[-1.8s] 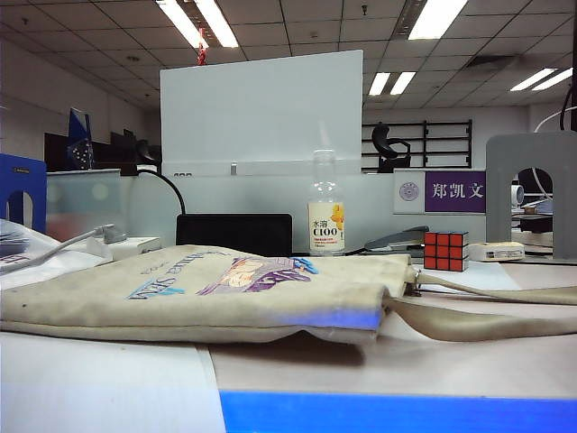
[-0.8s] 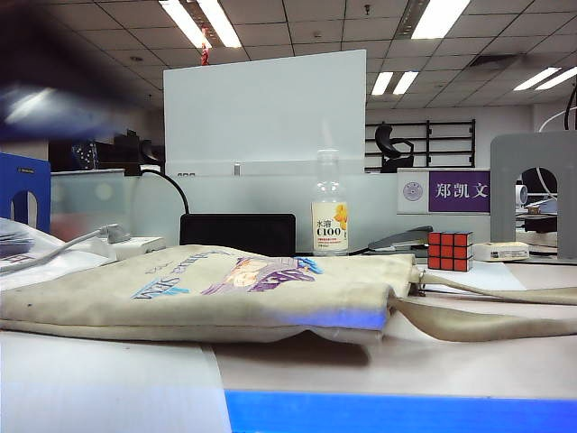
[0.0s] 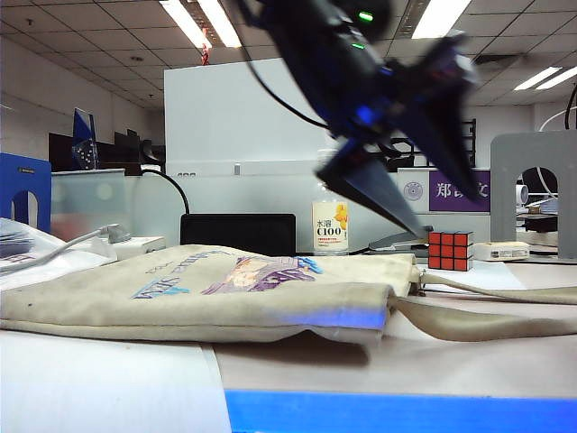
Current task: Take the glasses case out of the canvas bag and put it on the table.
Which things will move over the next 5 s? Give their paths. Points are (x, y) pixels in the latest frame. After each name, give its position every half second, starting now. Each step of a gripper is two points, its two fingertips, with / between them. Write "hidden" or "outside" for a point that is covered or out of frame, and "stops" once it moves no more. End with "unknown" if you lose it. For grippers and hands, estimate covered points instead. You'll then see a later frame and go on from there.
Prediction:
beige canvas bag: (229, 294) (232, 295) (237, 295) (239, 295) (239, 294) (257, 273) (284, 247) (284, 210) (289, 215) (293, 226) (292, 226)
robot's left gripper: (437, 228)/(498, 193) (463, 326)/(532, 329) (516, 217)/outside (536, 305)/outside outside (540, 143)/(544, 141) (475, 26)/(478, 23) outside outside outside outside
robot's right gripper: outside outside outside outside outside outside outside (540, 136)/(542, 136) (503, 34)/(505, 35) (497, 24)/(506, 27) outside

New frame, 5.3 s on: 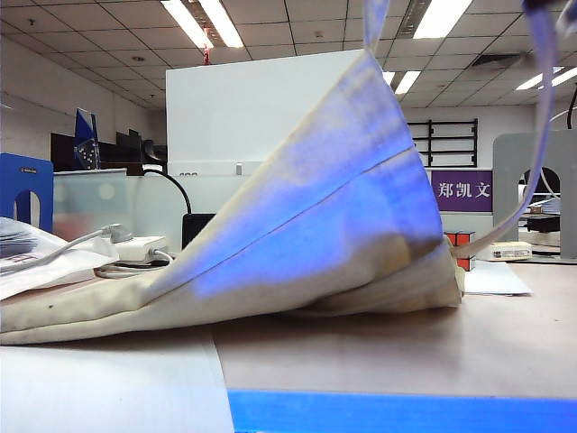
beige canvas bag: (292, 226) (292, 238) (284, 302) (284, 304) (284, 304) (284, 295) (288, 271) (284, 221) (274, 210) (245, 201) (194, 204)
white paper sheet: (108, 386) (108, 386) (108, 386) (108, 386) (108, 386) (108, 386) (108, 386) (108, 386) (106, 385) (104, 384) (95, 384)
robot's right gripper: (522, 10)/(559, 25) (492, 59)/(494, 60) (499, 26)/(501, 27) outside outside outside outside/(570, 14) (478, 91)/(481, 93) (383, 200)/(384, 202) (291, 247)/(337, 266) (145, 294)/(211, 297)

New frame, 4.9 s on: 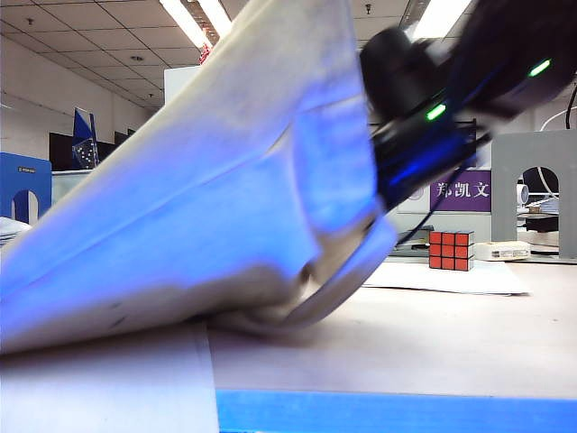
beige canvas bag: (207, 203) (158, 208) (153, 206) (127, 195) (90, 229) (72, 226) (72, 223) (95, 212) (153, 198) (185, 284) (174, 246)
blue cartoon glasses case: hidden hidden hidden hidden hidden hidden hidden hidden hidden (444, 126) (514, 245)
white paper sheet: (103, 382) (74, 390) (74, 389) (75, 389) (66, 395) (65, 397) (64, 397) (67, 397) (67, 397) (65, 397) (68, 390)
robot's left gripper: outside outside outside outside outside outside outside outside outside (143, 114)/(145, 114) outside
robot's right gripper: (210, 262)/(266, 273) (285, 251)/(292, 252) (276, 206)/(288, 218) (223, 170)/(243, 201) outside/(116, 300) (59, 315)/(150, 297) (44, 372)/(137, 346) (67, 383)/(131, 363) (188, 269)/(241, 266) (424, 139)/(463, 137) (493, 269)/(541, 272)

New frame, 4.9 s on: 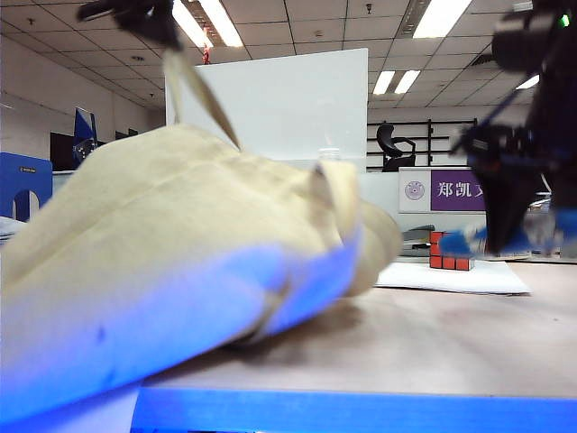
beige canvas bag: (167, 257) (203, 203) (206, 221) (211, 240) stops
blue cartoon glasses case: (516, 235) (506, 284) (504, 290) stops
white paper sheet: (67, 393) (74, 375) stops
robot's left gripper: (192, 43)/(194, 43) outside outside (144, 66)/(195, 40) (107, 69)/(149, 63) outside outside outside outside outside outside
robot's right gripper: (494, 250)/(542, 253) (487, 301)/(535, 302) (468, 255)/(537, 260) (502, 29)/(574, 53) (518, 12)/outside outside outside outside outside stops

